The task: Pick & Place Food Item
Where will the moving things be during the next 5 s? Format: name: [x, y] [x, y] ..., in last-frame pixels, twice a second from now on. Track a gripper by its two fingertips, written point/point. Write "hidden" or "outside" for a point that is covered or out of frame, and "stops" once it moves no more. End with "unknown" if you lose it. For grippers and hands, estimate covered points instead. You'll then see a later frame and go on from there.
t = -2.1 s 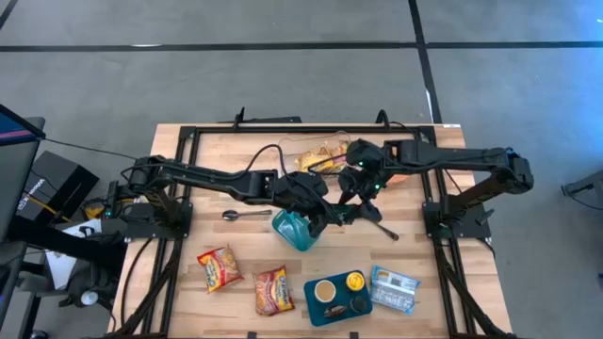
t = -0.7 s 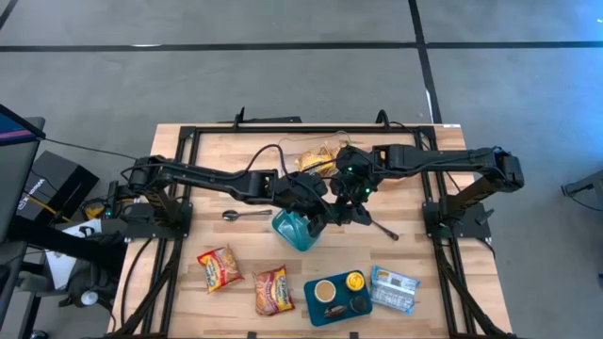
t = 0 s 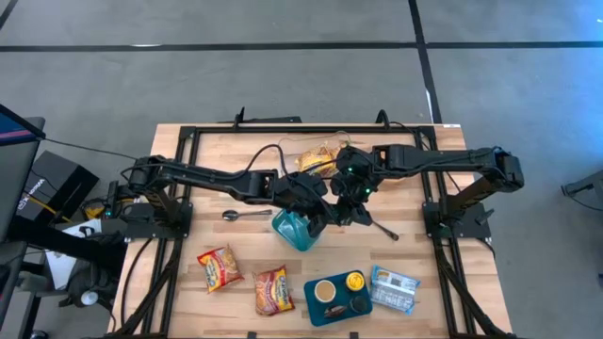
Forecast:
dark green tin: [345, 214] [345, 209] [353, 189] [347, 179] [339, 172] [334, 174] stops
robot's left gripper: [332, 208]/[335, 216] [328, 205]/[332, 216] [317, 188]/[322, 198] [317, 181]/[320, 188] [322, 178]/[325, 185] [324, 179]/[328, 188] [324, 178]/[328, 189] [334, 179]/[338, 189] stops
robot's right gripper: [337, 219]/[335, 213] [344, 213]/[343, 208] [354, 194]/[352, 188] [350, 178]/[349, 173] [337, 174]/[336, 169] [331, 176]/[330, 171] stops

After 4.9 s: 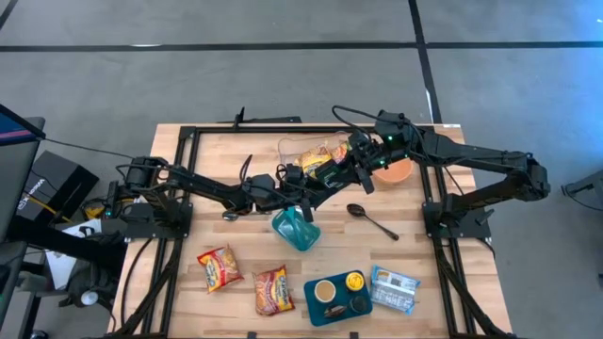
dark green tin: [331, 174] [331, 176] [329, 187] [326, 197] [324, 202] [321, 208] [318, 211] stops
robot's left gripper: [335, 181]/[337, 187] [334, 182]/[336, 188] [328, 192]/[330, 198] [323, 204]/[325, 210] [320, 209]/[322, 215] [315, 213]/[317, 219] stops
robot's right gripper: [330, 180]/[329, 175] [334, 185]/[332, 174] [343, 185]/[338, 174] [343, 190]/[338, 178] [333, 197]/[329, 185] [329, 207]/[324, 196] [323, 214]/[318, 204] [321, 215]/[318, 207] stops

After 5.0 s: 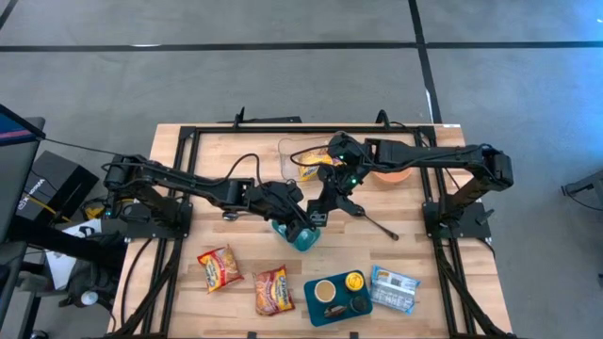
dark green tin: [317, 213] [317, 213] [321, 216] [337, 217] [346, 225] [348, 243] [346, 249] [343, 257] [343, 264] [345, 271] [344, 277]
robot's left gripper: [311, 214]/[314, 220] [310, 215]/[314, 222] [309, 214]/[314, 225] [304, 200]/[309, 211] [292, 184]/[297, 194] [273, 179]/[276, 186] [268, 174]/[270, 180] [271, 167]/[273, 173] [274, 159]/[275, 164] stops
robot's right gripper: [319, 216]/[317, 211] [319, 216]/[317, 210] [323, 214]/[321, 209] [340, 212]/[337, 206] [353, 223]/[349, 216] [357, 251]/[349, 243] [349, 251]/[341, 245] [352, 261]/[344, 256] [350, 267]/[342, 263] [348, 270]/[340, 267] [350, 279]/[342, 276]

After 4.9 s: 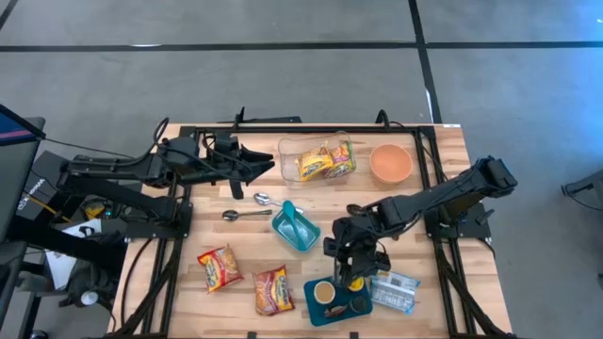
dark green tin: [345, 276] [343, 281] [341, 284] [340, 284] [339, 288] stops

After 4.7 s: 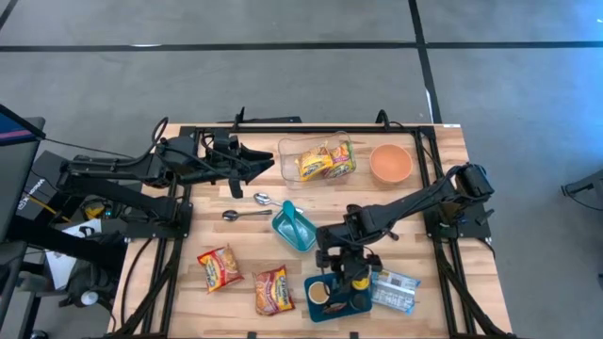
robot's right gripper: [347, 284]/[339, 283] [347, 284]/[337, 283] [347, 285]/[335, 283] [344, 284]/[335, 282] [334, 281]/[327, 279] [315, 265]/[311, 260] [310, 256]/[308, 251] [306, 246]/[306, 245] [313, 224]/[312, 224] [338, 206]/[338, 206] [361, 201]/[361, 201]

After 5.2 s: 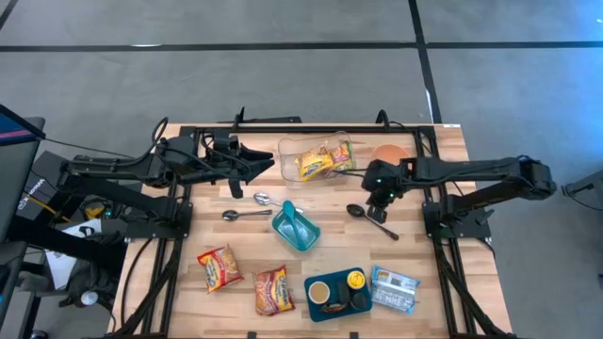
dark metal spoon: [371, 220] [371, 220] [371, 220] [371, 220] [371, 220] [371, 220] [371, 220] [371, 219] [371, 219] [366, 219] [357, 219]
robot's right gripper: [367, 203]/[367, 203] [377, 213]/[377, 213] [374, 215]/[374, 215] [371, 220]/[371, 219] [366, 221]/[369, 216] [367, 221]/[369, 216] [367, 219]/[369, 217] [367, 219]/[368, 218] [367, 218]/[368, 218] [363, 216]/[363, 216] [351, 215]/[351, 215]

